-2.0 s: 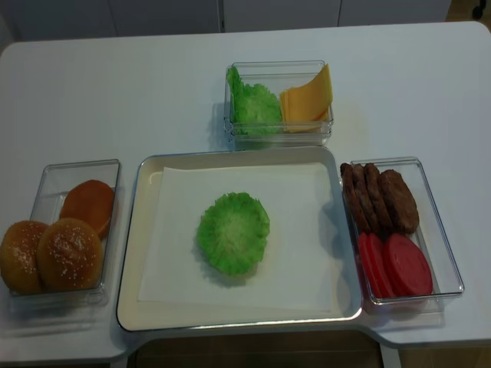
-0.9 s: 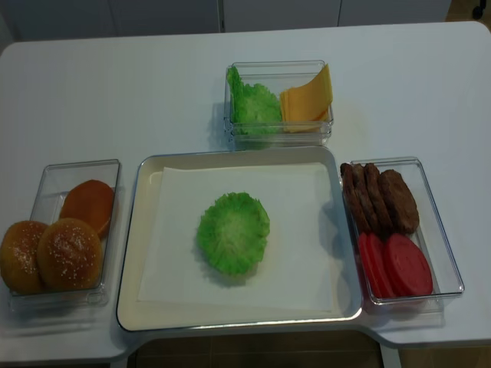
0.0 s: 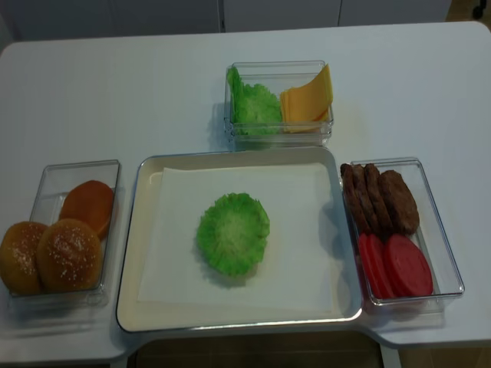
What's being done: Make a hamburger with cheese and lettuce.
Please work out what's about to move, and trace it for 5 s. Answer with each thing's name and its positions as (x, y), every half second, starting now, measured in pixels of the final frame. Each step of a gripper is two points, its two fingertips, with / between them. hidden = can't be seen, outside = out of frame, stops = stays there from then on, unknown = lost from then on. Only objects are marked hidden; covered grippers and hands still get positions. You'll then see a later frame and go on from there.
black robot gripper: outside outside outside (466, 215)/(486, 207) (441, 211)/(471, 205) (386, 245)/(414, 239) (359, 268)/(382, 262) (358, 266)/(380, 259) (357, 263)/(377, 257) (358, 261)/(375, 256) (361, 259)/(374, 255)

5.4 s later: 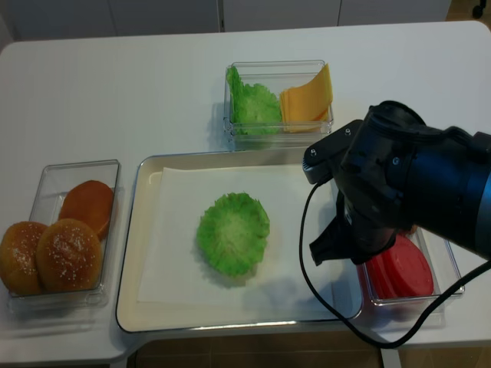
red tomato slice: (372, 265) (375, 264) (378, 264) (380, 250) (365, 179) (318, 187) (270, 195) (249, 201) (246, 205) (246, 209) (246, 212)
black robot gripper: (364, 257)/(373, 255) (368, 255)/(376, 252) (371, 252)/(380, 250) (374, 235)/(383, 233) (361, 163)/(371, 160) (311, 174)/(320, 170) (260, 185)/(268, 180) (238, 193)/(246, 187) (235, 197)/(242, 192) (235, 201)/(242, 195) (228, 210)/(247, 195)

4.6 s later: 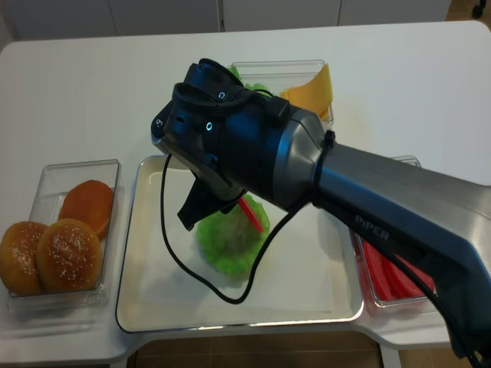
red tomato slice: (246, 210) (245, 213) (240, 224) (232, 235) stops
black robot gripper: (235, 202)/(242, 196) (226, 214)/(249, 195) (215, 225)/(253, 194) (222, 220)/(266, 186) (269, 175)/(311, 154) (317, 131)/(357, 122) (353, 97)/(391, 97) outside outside outside outside

